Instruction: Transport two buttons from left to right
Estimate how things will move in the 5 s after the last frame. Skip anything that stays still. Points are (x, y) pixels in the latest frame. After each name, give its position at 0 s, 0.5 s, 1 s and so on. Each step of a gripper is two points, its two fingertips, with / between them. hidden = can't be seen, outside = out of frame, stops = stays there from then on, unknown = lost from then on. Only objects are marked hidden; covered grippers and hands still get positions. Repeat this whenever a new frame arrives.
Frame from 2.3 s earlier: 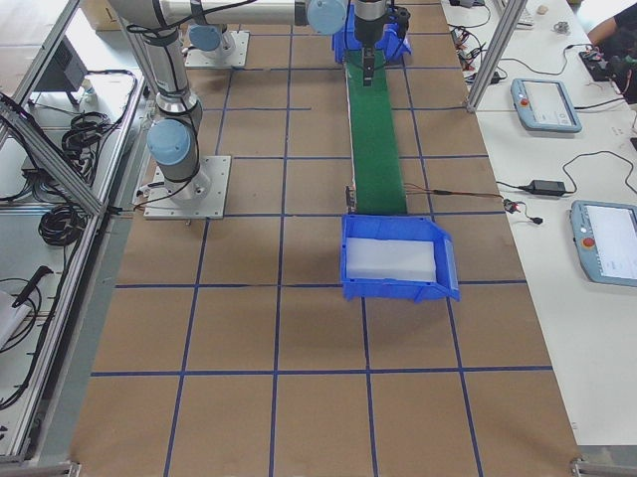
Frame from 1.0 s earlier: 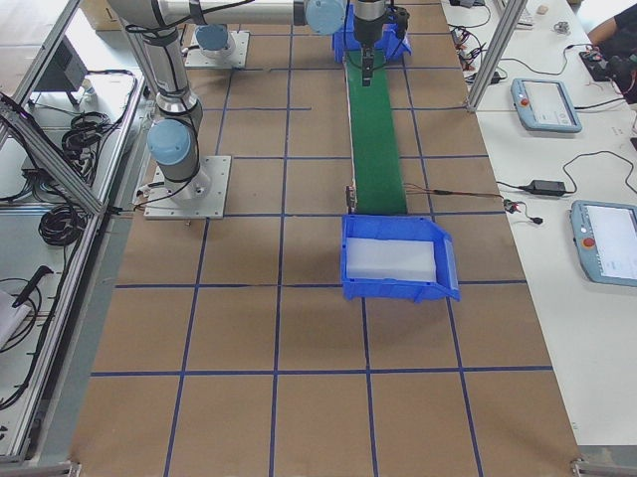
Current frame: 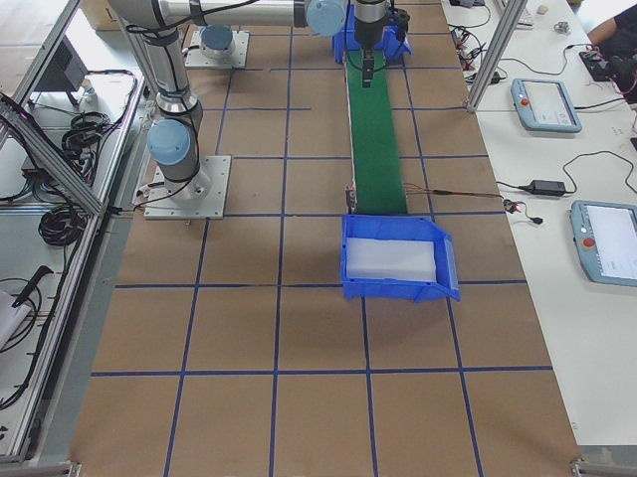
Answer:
robot's left gripper: outside/(358, 2) (360, 4)/(360, 15) (359, 10)/(359, 21) (360, 19)/(360, 29) (359, 28)/(360, 35) (365, 19)/(366, 24) (371, 1)/(371, 6) (373, 26)/(373, 30) (374, 48)/(373, 53) (373, 51)/(372, 57) (378, 31)/(378, 43)

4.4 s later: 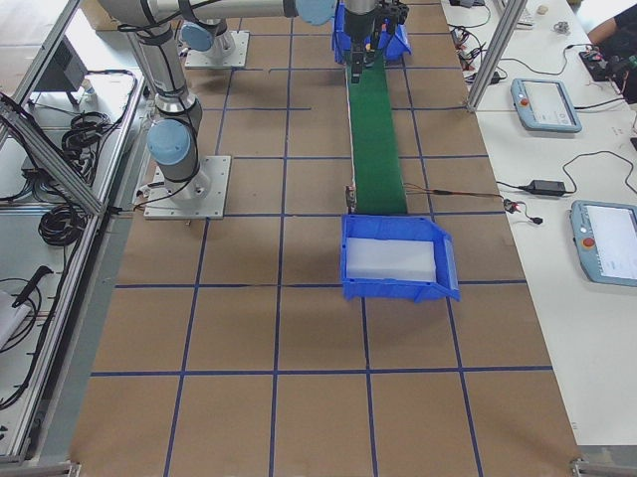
robot's left gripper: (372, 52)/(372, 57) (376, 39)/(376, 50) (384, 9)/(387, 20) (382, 9)/(383, 19) (382, 19)/(378, 29) (384, 22)/(380, 32) (384, 29)/(381, 37) (383, 29)/(382, 33) (379, 8)/(379, 12) (370, 9)/(371, 14) (368, 33)/(371, 38)
robot's right gripper: (356, 64)/(355, 83) (355, 64)/(355, 83) (357, 66)/(356, 85) (354, 67)/(357, 86) (355, 75)/(371, 91) (355, 92)/(377, 105) (362, 121)/(390, 128) (372, 143)/(401, 145) (376, 147)/(404, 145) stops

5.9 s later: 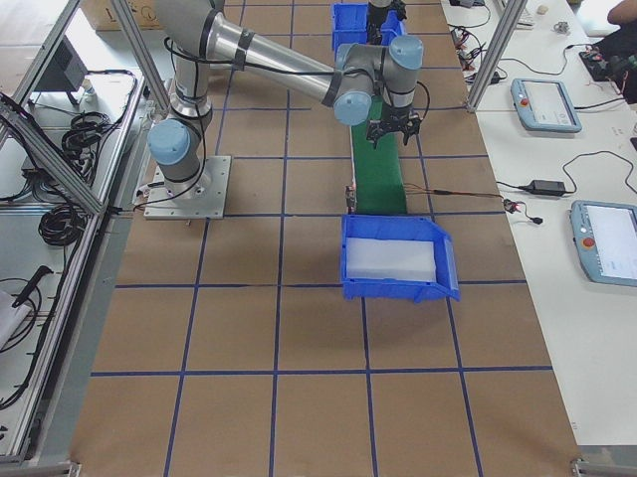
yellow push button: hidden hidden hidden hidden (373, 94) (374, 96) (374, 99) (374, 102) (375, 105) stops
robot's left gripper: (369, 47)/(372, 55) (371, 34)/(376, 46) (364, 1)/(369, 13) outside stops

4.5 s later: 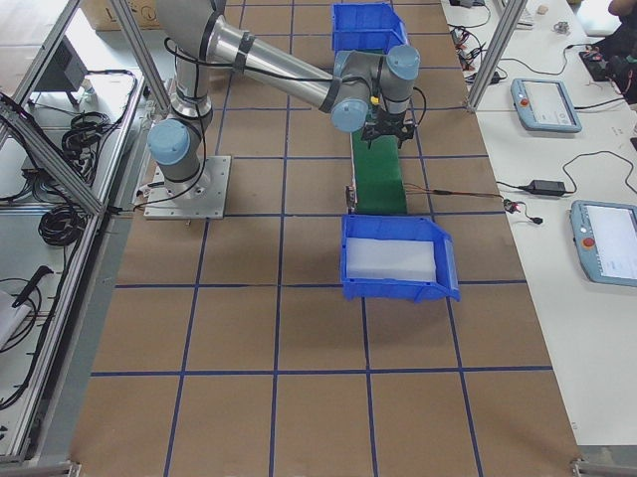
yellow push button: (375, 108) (375, 110) (376, 112) (376, 115) (376, 117) (376, 120) (377, 123) (377, 126) (378, 130) (378, 134) (379, 137)

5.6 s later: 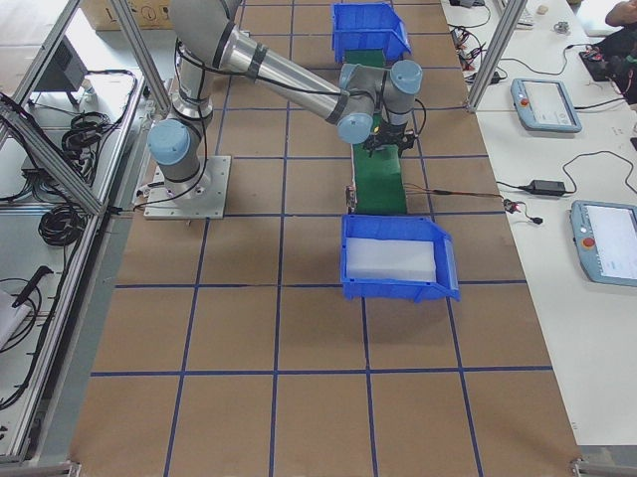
yellow push button: (379, 141) (380, 144) (381, 146) (382, 148) (383, 149) (385, 149) (389, 168) (393, 204) (398, 240) (397, 252) (395, 258)
robot's right gripper: (371, 155)/(398, 155) (371, 155)/(398, 155) (370, 153)/(397, 152) (370, 150)/(396, 149) (371, 151)/(394, 150) (379, 152)/(388, 151) (391, 151)/(401, 151) (407, 194)/(419, 194) (396, 240)/(408, 241) (389, 261)/(401, 263) (385, 255)/(416, 258)

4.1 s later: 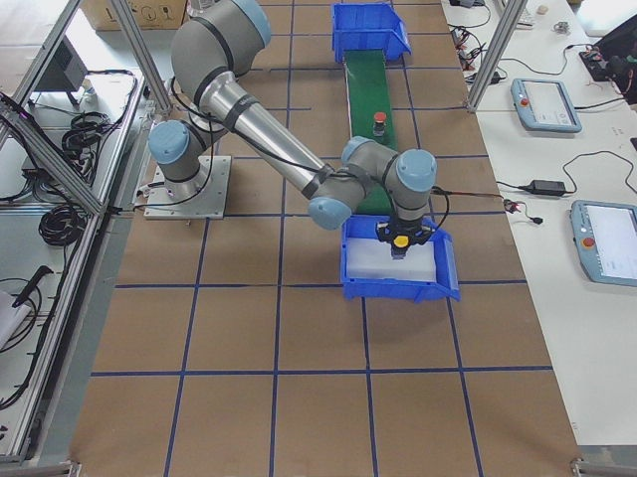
yellow push button: (399, 246) (397, 253) (394, 259) stops
red push button: (379, 123) hidden hidden hidden hidden hidden hidden hidden (382, 147) stops
robot's right gripper: (394, 247)/(406, 248) (389, 262)/(401, 263) (387, 250)/(419, 252) (399, 190)/(431, 188) (389, 170)/(417, 170) (381, 164)/(408, 166) (372, 151)/(399, 154) (369, 147)/(396, 149) (369, 147)/(395, 148) (370, 148)/(394, 149) (378, 148)/(389, 148)

